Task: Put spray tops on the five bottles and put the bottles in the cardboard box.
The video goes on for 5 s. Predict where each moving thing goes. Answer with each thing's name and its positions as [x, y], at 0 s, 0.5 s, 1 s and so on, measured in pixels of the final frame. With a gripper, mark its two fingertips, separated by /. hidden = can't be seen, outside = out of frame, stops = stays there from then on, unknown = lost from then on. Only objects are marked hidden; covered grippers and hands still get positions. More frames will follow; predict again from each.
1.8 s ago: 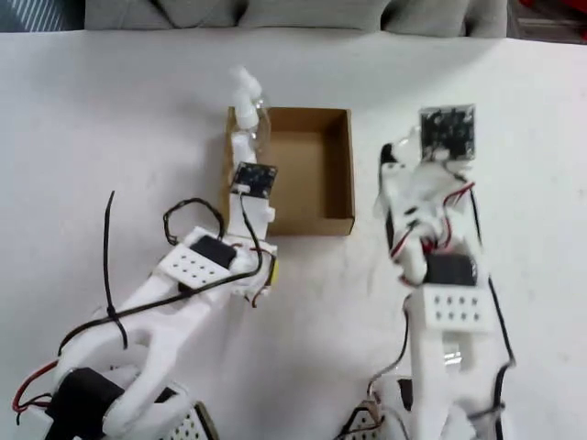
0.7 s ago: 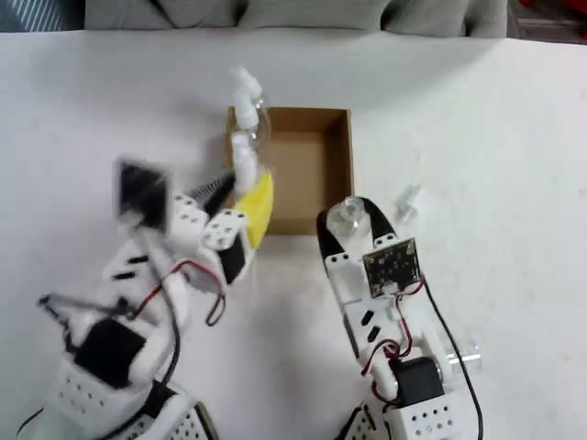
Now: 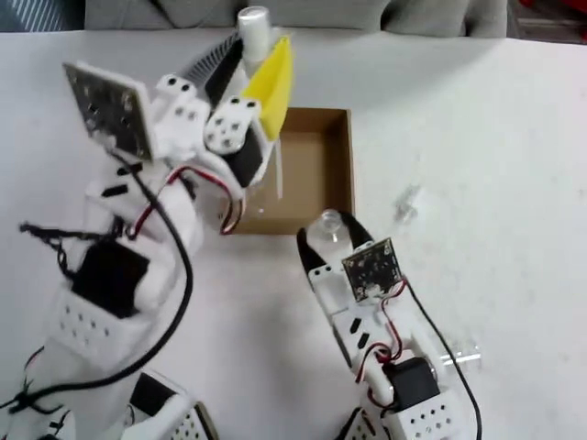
white spray top: [260, 66] [283, 71] [288, 119] [278, 141] [275, 135] [276, 141] [285, 160] [294, 180] [304, 200] [312, 216] [317, 218]
clear plastic bottle: [327, 237] [322, 240] [313, 249] [312, 250] [312, 250] [312, 250] [312, 250] [313, 250] stops
left gripper: [240, 33]/[287, 36] [263, 44]/[305, 38] [267, 93]/[307, 90] [259, 117]/[298, 113] [255, 109]/[296, 107] [256, 117]/[296, 114] [268, 143]/[305, 139] [277, 157]/[313, 158] [287, 172]/[321, 177] [290, 188]/[323, 197] [268, 212]/[301, 222]
right gripper: [302, 229]/[343, 212] [295, 232]/[337, 214] [285, 242]/[323, 221] [284, 244]/[322, 224] [284, 244]/[322, 224] [284, 246]/[321, 225] [284, 246]/[321, 226] [284, 246]/[322, 226] [284, 246]/[322, 227] [286, 246]/[324, 226] [291, 244]/[332, 221]

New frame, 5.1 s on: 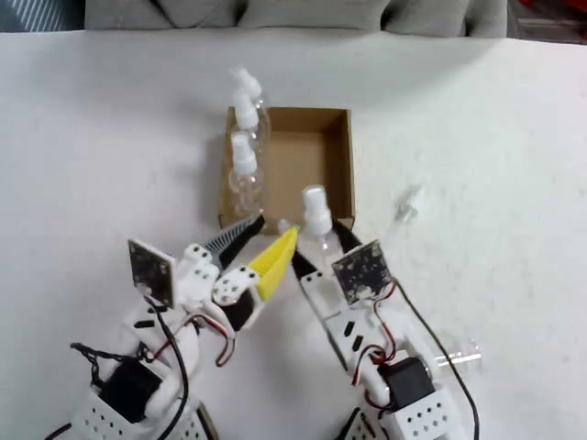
white spray top: [318, 218] [337, 192] [348, 161] [326, 121] [329, 87] [337, 82] [337, 80] [337, 84] [337, 89] [333, 91] [326, 92]
clear plastic bottle: [317, 248] [327, 216] [332, 181] [318, 145] [322, 116] [329, 111] [330, 109] [331, 113] [331, 117] [328, 118] [323, 118]
left gripper: [263, 217]/[296, 227] [212, 215]/[242, 214] [201, 262]/[230, 266] [185, 269]/[211, 274] [179, 271]/[204, 278] stops
right gripper: [293, 244]/[334, 220] [302, 197]/[352, 184] [305, 160]/[367, 151] [291, 126]/[343, 116] [298, 96]/[343, 87] [309, 91]/[349, 84] [310, 87]/[349, 81] [312, 92]/[350, 86] [312, 96]/[350, 90] [309, 98]/[346, 91] [304, 99]/[340, 90]

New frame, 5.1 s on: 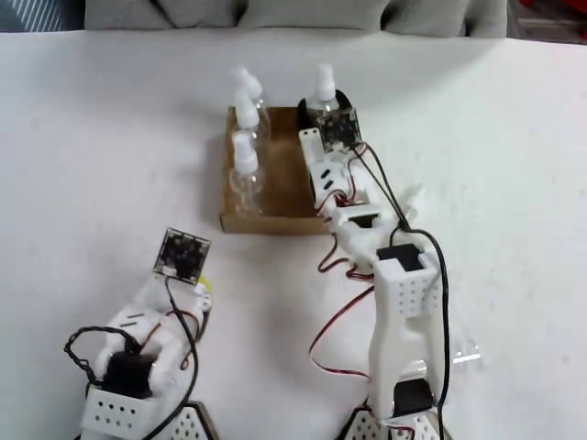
right gripper: [303, 99]/[338, 90] [303, 105]/[346, 94] [304, 111]/[354, 99] [305, 117]/[361, 104] [299, 119]/[365, 103] [305, 112]/[375, 98] [316, 112]/[392, 100] [348, 146]/[421, 138] [410, 218]/[468, 218] [426, 316]/[477, 332] [449, 335]/[481, 368]

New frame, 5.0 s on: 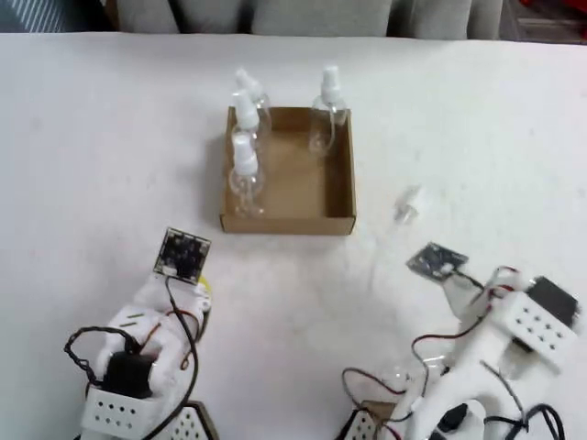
clear plastic bottle: [433, 363] [454, 365] [440, 354] [416, 340] [400, 318] [395, 283] [390, 248] [388, 246] [389, 248] [392, 247] [394, 246]
right gripper: [449, 335]/[481, 368] [461, 340]/[485, 375] [445, 332]/[465, 367] [423, 320]/[439, 355] [406, 305]/[420, 329] [396, 285]/[411, 282] [385, 265]/[402, 235] [385, 264]/[390, 221] [383, 265]/[382, 221] [380, 264]/[378, 224] [387, 260]/[387, 229]

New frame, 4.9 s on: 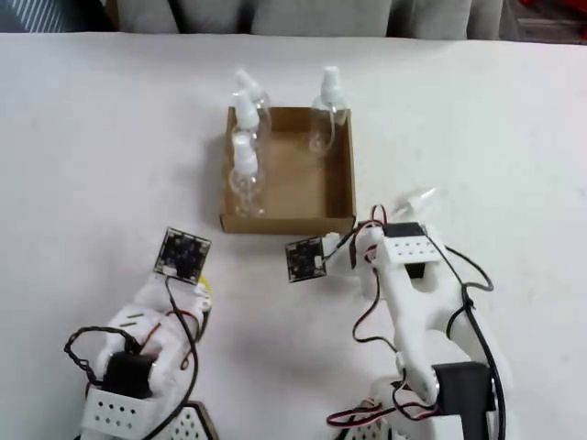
left gripper: [179, 271]/[204, 278] [179, 271]/[204, 278] [179, 271]/[204, 278] [219, 260]/[241, 272] [259, 249]/[279, 266] [307, 234]/[327, 252] [355, 219]/[376, 239] [404, 203]/[425, 225] [403, 200]/[422, 219] [401, 198]/[417, 214] [393, 196]/[408, 213]
right gripper: [378, 263]/[374, 226] [426, 249]/[440, 237] [473, 235]/[506, 247] outside outside outside outside outside outside outside outside

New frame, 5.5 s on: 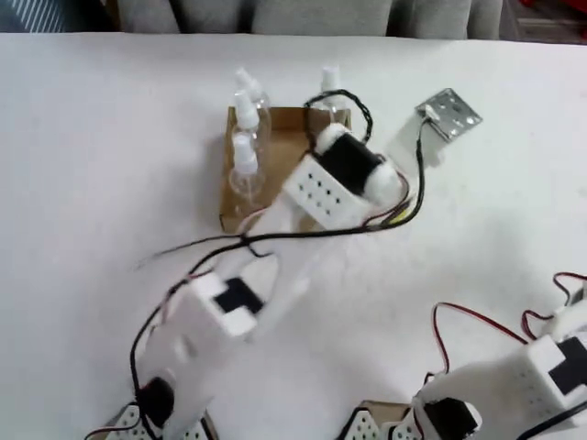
clear plastic bottle: hidden hidden hidden [580, 295] [570, 304] [570, 299] [580, 290] [554, 308] [488, 298] [383, 249] [318, 246]
white spray top: hidden hidden hidden hidden hidden hidden hidden hidden [223, 233] [178, 159] [173, 100]
left gripper: [384, 195]/[399, 211] [316, 259]/[332, 274] [274, 310]/[290, 325] [274, 312]/[290, 327] [273, 314]/[288, 329] [271, 315]/[287, 331] [271, 315]/[287, 331] [270, 268]/[288, 279] [216, 219]/[249, 223] [163, 131]/[200, 134] [150, 64]/[188, 62]
right gripper: outside [561, 275]/[585, 298] [563, 273]/[585, 297] [569, 282]/[585, 310] [557, 288]/[580, 317] [559, 286]/[581, 314] [569, 280]/[585, 307] [543, 295]/[573, 317] [468, 291]/[504, 304] [361, 252]/[404, 236] [296, 255]/[337, 228]

